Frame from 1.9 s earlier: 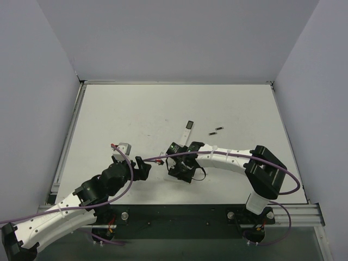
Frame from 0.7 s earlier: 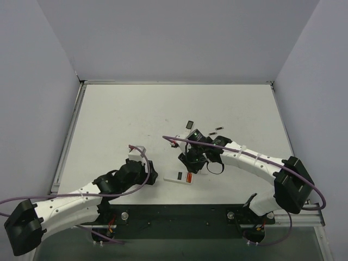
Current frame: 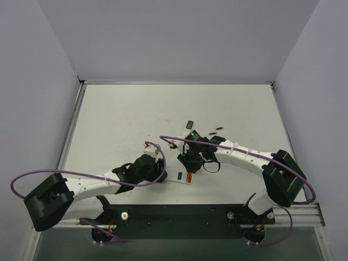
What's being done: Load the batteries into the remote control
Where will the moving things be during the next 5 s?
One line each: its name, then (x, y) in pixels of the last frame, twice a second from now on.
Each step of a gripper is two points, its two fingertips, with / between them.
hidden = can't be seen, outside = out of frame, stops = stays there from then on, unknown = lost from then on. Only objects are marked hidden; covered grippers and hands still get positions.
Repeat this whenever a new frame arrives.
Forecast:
wide white remote control: (178, 177) (178, 177) (178, 177) (179, 177) (180, 178) (180, 178) (179, 178) (179, 178) (179, 177) (174, 173) (168, 169)
robot's left gripper: (158, 172)/(168, 174) (161, 173)/(170, 175) (163, 173)/(172, 175) (166, 173)/(171, 175) (167, 173)/(171, 174) (166, 173)/(170, 174) (162, 172)/(169, 173) (149, 169)/(161, 168) (142, 171)/(153, 168) (146, 171)/(156, 167) (154, 163)/(161, 161)
robot's right gripper: (188, 171)/(189, 169) (188, 171)/(189, 170) (188, 173)/(189, 172) (189, 174)/(189, 174) (190, 176)/(190, 176) (187, 185)/(187, 185) (185, 182)/(187, 180) (185, 184)/(193, 173) (185, 188)/(190, 180) (179, 183)/(184, 176) (171, 179)/(175, 173)

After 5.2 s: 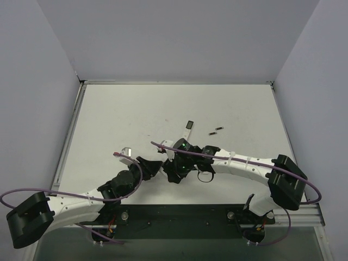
wide white remote control: (166, 168) (163, 166) (159, 166) (158, 165) (159, 165) (160, 164) (161, 163) (161, 159) (161, 157) stops
robot's left gripper: (157, 163)/(162, 161) (158, 160)/(160, 159) (153, 159)/(154, 158) (153, 160)/(155, 159) (153, 161)/(155, 159) (153, 159)/(155, 157) (154, 158)/(155, 156) (154, 154)/(154, 152) (154, 151)/(154, 149) stops
robot's right gripper: (170, 180)/(174, 173) (173, 176)/(180, 167) (199, 171)/(208, 161) (200, 172)/(207, 161) (203, 176)/(208, 165) (204, 175)/(207, 169) (197, 172)/(201, 166) (180, 158)/(186, 152) (175, 163)/(181, 157) (175, 164)/(180, 157) (172, 163)/(177, 156)

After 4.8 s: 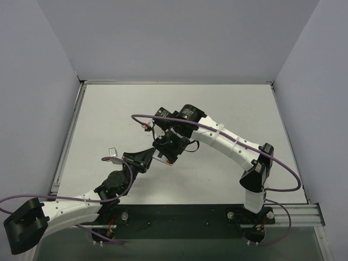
robot's right gripper: (173, 162)/(178, 155) (173, 164)/(178, 157) (172, 164)/(177, 157) (172, 164)/(177, 157) (172, 163)/(177, 156) (171, 163)/(177, 156) (170, 163)/(177, 155) (170, 163)/(177, 154) (170, 162)/(179, 152) (165, 162)/(177, 150) (163, 158)/(176, 146)

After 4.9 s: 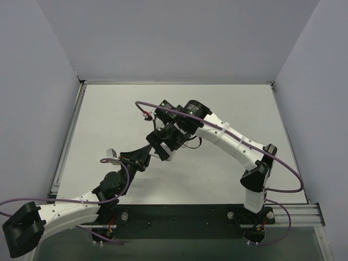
wide white remote control: (159, 152) (159, 151) (158, 150) (157, 150) (156, 149) stops
small white battery cover: (169, 155) (170, 153) (169, 152) (168, 152) (168, 152) (167, 151) stops
robot's right gripper: (163, 159)/(176, 147) (163, 155)/(177, 145) (163, 158)/(176, 148) (162, 157)/(175, 150) (162, 156)/(173, 152) (161, 155)/(170, 154) (161, 153)/(167, 154) (162, 149)/(166, 150) (162, 146)/(166, 147) (160, 145)/(167, 147) (157, 138)/(167, 140)

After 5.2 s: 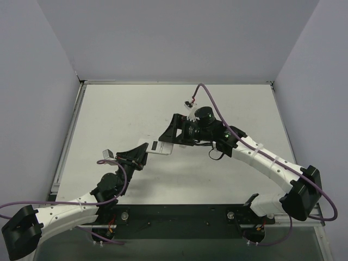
wide white remote control: (156, 146) (157, 147) (157, 147) (157, 147) (157, 147) (156, 147) (156, 147) (154, 146) (152, 145) (152, 146) (160, 155)
small white battery cover: (167, 148) (169, 150) (169, 150) (169, 150) (169, 150) (168, 150) (168, 150) (166, 149) (163, 147) (163, 149) (170, 159)
robot's right gripper: (160, 140)/(171, 141) (169, 145)/(179, 146) (173, 147)/(179, 148) (171, 148)/(177, 149) (169, 149)/(175, 150) (169, 150)/(173, 150) (167, 150)/(171, 150) (166, 150)/(170, 151) (161, 147)/(165, 148) (155, 147)/(163, 148) (153, 152)/(165, 153)

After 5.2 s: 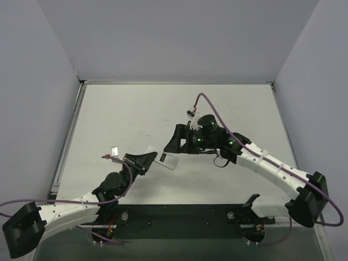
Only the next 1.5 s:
wide white remote control: (162, 158) (169, 171) (174, 173) (172, 173)
small white battery cover: (172, 163) (176, 178) (181, 179) (179, 179)
robot's left gripper: (155, 153)/(156, 152) (164, 165)/(167, 163) (161, 168)/(173, 164) (124, 155)/(140, 147)
robot's right gripper: (165, 151)/(177, 151) (200, 153)/(215, 151) (214, 156)/(230, 154) (249, 150)/(271, 154)

